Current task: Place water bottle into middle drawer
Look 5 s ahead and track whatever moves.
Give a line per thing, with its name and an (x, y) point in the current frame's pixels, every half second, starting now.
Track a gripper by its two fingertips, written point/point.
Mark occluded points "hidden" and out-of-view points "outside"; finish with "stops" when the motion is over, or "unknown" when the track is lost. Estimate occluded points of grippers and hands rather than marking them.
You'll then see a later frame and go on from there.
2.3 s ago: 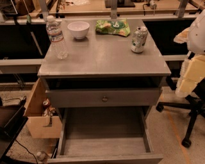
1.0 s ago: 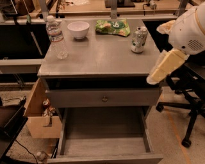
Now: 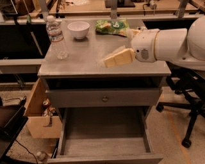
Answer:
robot gripper with yellow fingers: (102, 63)/(127, 31) (93, 55)/(124, 25) (90, 54)/(122, 24) (76, 47)/(105, 19) (66, 42)/(94, 18) (58, 39)/(85, 18) (52, 40)/(78, 20) (47, 41)/(74, 21) (46, 41)/(69, 23) (46, 39)/(63, 26) (47, 37)/(57, 28)

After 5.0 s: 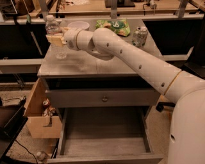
clear plastic water bottle: (56, 38) (56, 39) (56, 40) (53, 50) (50, 84) (76, 99) (88, 104) (90, 104) (80, 114) (74, 123) (73, 129)
robot gripper with yellow fingers: (47, 37)/(57, 28) (46, 38)/(57, 29) (46, 40)/(57, 30) (43, 52)/(55, 40) (39, 87)/(51, 70) (67, 103)/(76, 87) (81, 107)/(89, 93) (83, 108)/(90, 94) (74, 118)/(80, 104) (68, 128)/(72, 115) (69, 135)/(72, 122)

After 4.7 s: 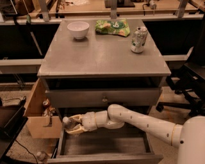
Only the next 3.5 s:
clear plastic water bottle: (71, 126) (74, 131) (76, 133) (77, 133) (79, 132) (80, 133) (82, 133) (81, 133)
robot gripper with yellow fingers: (66, 131)/(69, 118) (70, 137)/(73, 123) (71, 139)/(75, 125) (73, 138)/(77, 125) (74, 137)/(79, 124) (75, 137)/(80, 125) (77, 138)/(82, 126) (76, 138)/(81, 126)

